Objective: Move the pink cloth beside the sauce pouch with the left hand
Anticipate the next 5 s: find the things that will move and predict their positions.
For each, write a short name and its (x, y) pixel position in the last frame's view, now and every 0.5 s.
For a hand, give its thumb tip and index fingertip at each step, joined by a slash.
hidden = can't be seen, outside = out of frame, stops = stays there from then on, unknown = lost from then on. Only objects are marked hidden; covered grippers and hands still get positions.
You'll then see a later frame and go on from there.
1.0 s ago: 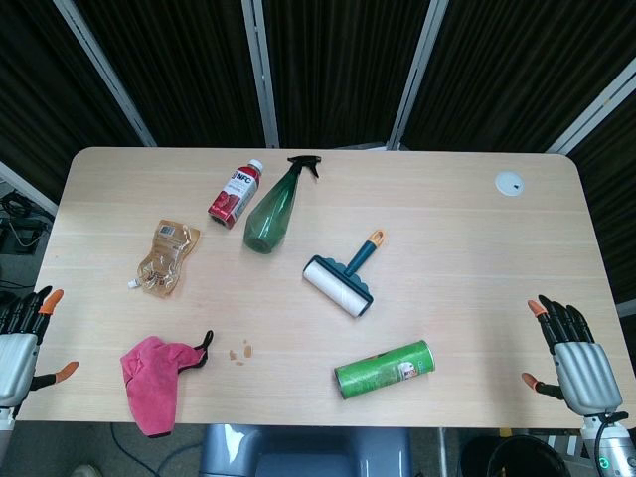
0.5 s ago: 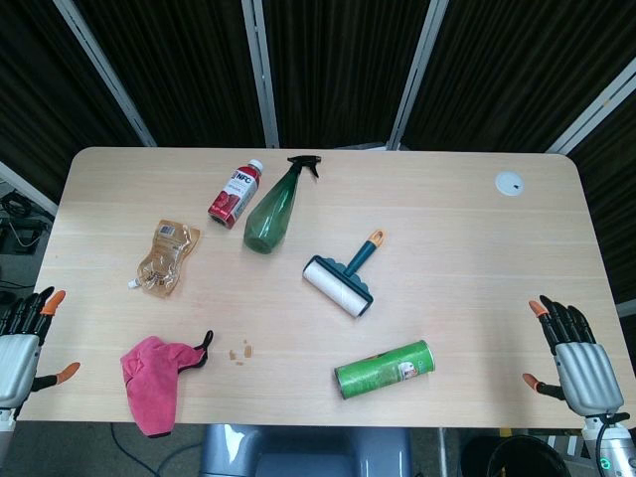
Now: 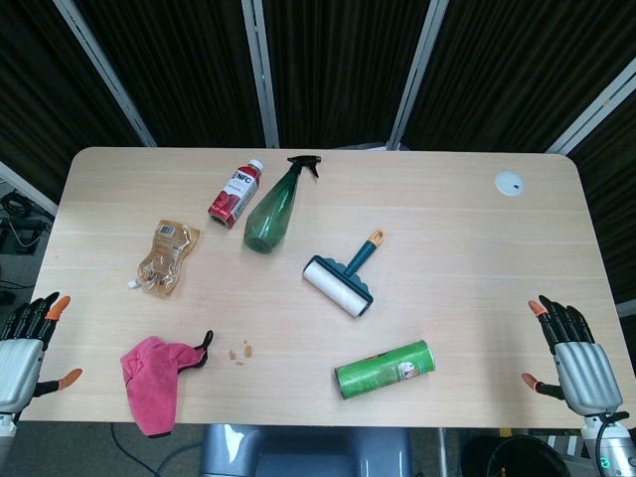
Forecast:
pink cloth: (158, 380) (158, 380) (158, 380) (159, 380) (170, 362) (207, 337) (245, 351) (250, 368) (233, 359) (209, 340) (223, 344)
left robot hand: (81, 370)/(70, 297) (99, 389)/(98, 318) (125, 391)/(133, 330) (143, 392)/(148, 341) (157, 368)/(158, 336) (194, 343)/(194, 315) (232, 360)/(234, 334) (233, 377)/(239, 352) (215, 365)/(221, 339) (192, 346)/(196, 321) (208, 352)/(212, 327)

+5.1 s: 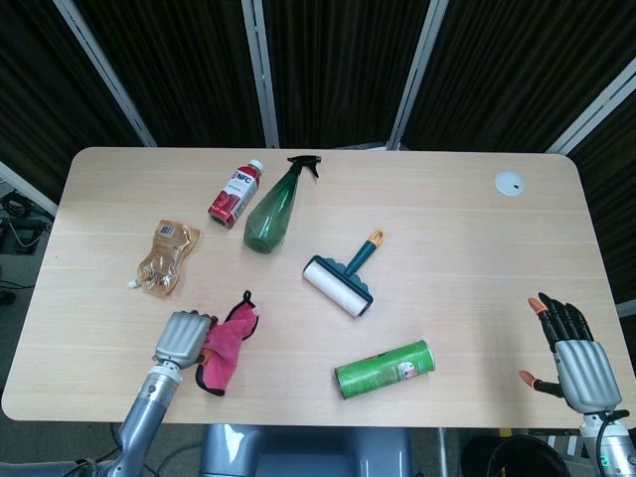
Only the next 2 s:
pink cloth: (225, 345) (253, 359) (215, 335) (192, 279) (182, 277)
left robot hand: (210, 353)/(214, 328) (240, 371)/(243, 346) (198, 340)/(201, 313) (177, 288)/(177, 258) (160, 275)/(162, 230)

